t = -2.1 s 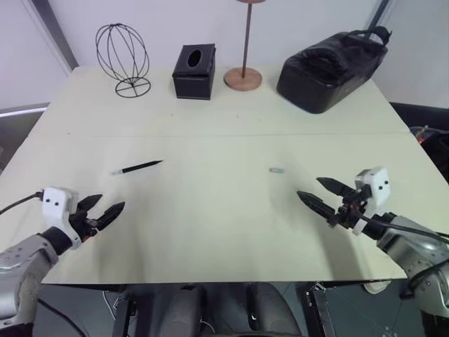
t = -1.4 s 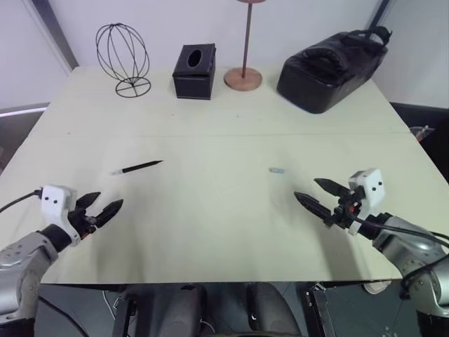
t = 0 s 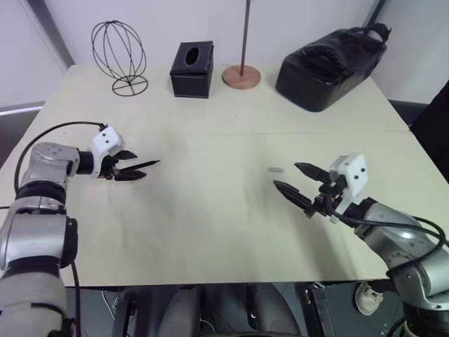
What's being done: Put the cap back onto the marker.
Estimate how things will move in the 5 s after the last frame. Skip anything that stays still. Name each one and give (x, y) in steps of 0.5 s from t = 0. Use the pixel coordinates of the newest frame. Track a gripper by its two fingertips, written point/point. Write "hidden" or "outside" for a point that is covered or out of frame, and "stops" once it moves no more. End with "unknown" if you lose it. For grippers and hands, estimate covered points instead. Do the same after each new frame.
black marker: (137, 167) (137, 167) (138, 169) (141, 172) (138, 174) (136, 174) (135, 175) (143, 175) (186, 169) (208, 180) (200, 190)
left gripper: (138, 157)/(147, 174) (143, 164)/(150, 173) (147, 166)/(151, 171) (157, 165)/(160, 170) (155, 166)/(158, 168) (146, 160)/(155, 176) (146, 165)/(152, 174) (154, 169)/(157, 172) (195, 163)/(196, 166) (216, 171)/(217, 175) (209, 181)/(210, 185)
right gripper: (294, 164)/(273, 180) (301, 165)/(279, 181) (302, 165)/(280, 180) (302, 167)/(279, 182) (306, 168)/(282, 182) (303, 165)/(280, 179) (302, 165)/(279, 180) (302, 164)/(280, 178) (303, 157)/(286, 174) (289, 157)/(276, 176) (279, 163)/(271, 177)

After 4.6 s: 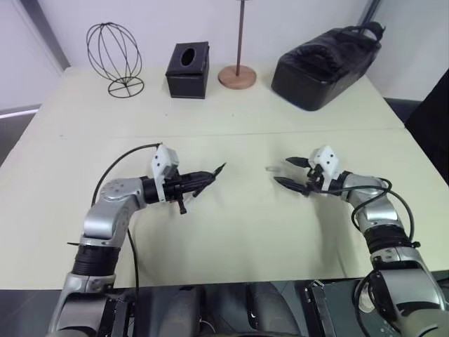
black marker: (206, 183) (198, 192) (191, 201) (190, 198) (200, 186) (208, 178) stops
translucent grey marker cap: (274, 170) (272, 171) (270, 172) (268, 174) (265, 178) (260, 180) (252, 180) (247, 182) (242, 181) (241, 182) (239, 183)
left gripper: (215, 175)/(215, 178) (208, 183)/(209, 187) (201, 191)/(202, 195) (201, 190)/(202, 194) (214, 183)/(213, 187) (223, 179)/(222, 183) (227, 179)/(227, 183) (225, 180)/(225, 184) stops
right gripper: (285, 159)/(274, 178) (278, 164)/(271, 176) (271, 169)/(268, 175) (268, 172)/(266, 177) (264, 175)/(262, 181) (258, 177)/(257, 183) (250, 177)/(250, 184) (245, 178)/(245, 185) (241, 178)/(240, 184) (240, 179)/(239, 185) (239, 180)/(237, 186)

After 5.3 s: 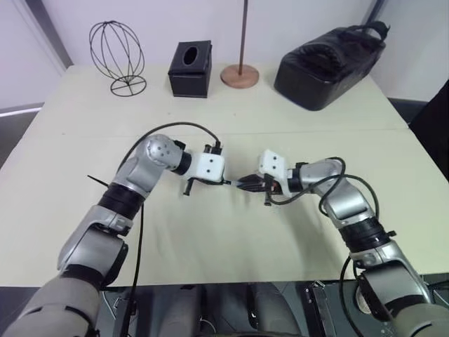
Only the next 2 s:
black marker: (210, 180) (211, 175) (213, 171) (194, 166) (176, 160)
translucent grey marker cap: (238, 184) (237, 178) (239, 173) (214, 159) (189, 145)
left gripper: (224, 180)/(223, 184) (225, 176)/(224, 179) (227, 171)/(227, 175) (205, 162)/(206, 166) (183, 153)/(185, 156)
right gripper: (238, 180)/(236, 187) (236, 175)/(235, 181) (237, 171)/(236, 176) (263, 157)/(255, 167) (289, 144)/(274, 157)

